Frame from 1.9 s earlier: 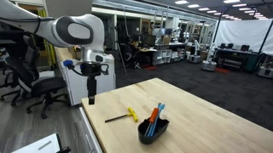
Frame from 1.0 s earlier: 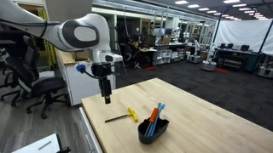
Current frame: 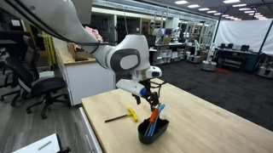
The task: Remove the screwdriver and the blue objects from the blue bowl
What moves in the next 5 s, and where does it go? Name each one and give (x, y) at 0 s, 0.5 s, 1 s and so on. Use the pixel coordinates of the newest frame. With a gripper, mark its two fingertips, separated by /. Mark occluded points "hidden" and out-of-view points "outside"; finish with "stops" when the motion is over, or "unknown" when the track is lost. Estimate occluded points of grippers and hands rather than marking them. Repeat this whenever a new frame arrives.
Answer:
orange-handled screwdriver: (151, 121) (151, 121) (151, 121) (154, 121) (154, 118) (150, 106) (133, 110) (123, 115) (122, 123) (124, 129) (125, 129)
gripper: (153, 110)/(140, 104) (160, 116)/(146, 111) (162, 121)/(151, 117) (160, 119)/(155, 117) (161, 115)/(156, 113) (158, 99)/(154, 97) (140, 99)/(136, 98) (129, 113)/(126, 111) (127, 125)/(126, 122) (133, 129)/(131, 126) (137, 129)/(134, 124)

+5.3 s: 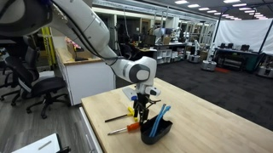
blue rope piece: (157, 120) (157, 121) (157, 121) (157, 121) (157, 121) (157, 121) (156, 121) (155, 120) (156, 113) (141, 107) (119, 100)
gripper: (141, 126)/(136, 118) (149, 112)/(141, 104) (161, 107)/(148, 101) (165, 105)/(151, 101) (164, 110)/(150, 106) (166, 114)/(154, 110) (163, 113)/(158, 111) (162, 112)/(160, 111) (164, 102)/(162, 102) (155, 92)/(154, 92) (128, 90)/(127, 89)

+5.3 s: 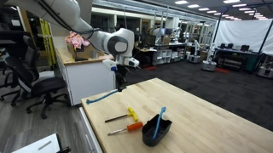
blue rope piece: (105, 96) (106, 102) (110, 109) stops
gripper: (121, 92)/(120, 91) (120, 99)/(119, 98) (122, 104)/(122, 103) (128, 98)/(125, 94) (135, 87)/(130, 83) (137, 86)/(131, 83) (143, 86)/(134, 83) (158, 95)/(145, 93) (166, 102)/(153, 99) (170, 108)/(156, 106) (171, 113)/(156, 111)

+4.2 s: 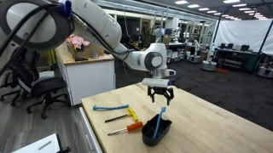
blue rope piece: (159, 122) (159, 122) (159, 122) (157, 121) (156, 119) (153, 111) (143, 95) (130, 90) (122, 96) (114, 102) (111, 104)
gripper: (168, 105)/(154, 102) (171, 111)/(156, 108) (171, 115)/(156, 112) (168, 117)/(160, 115) (163, 114)/(161, 113) (165, 104)/(163, 104) (153, 89)/(152, 89) (138, 81)/(137, 80) (130, 87)/(129, 86) (121, 96)/(120, 95) (120, 100)/(118, 95)

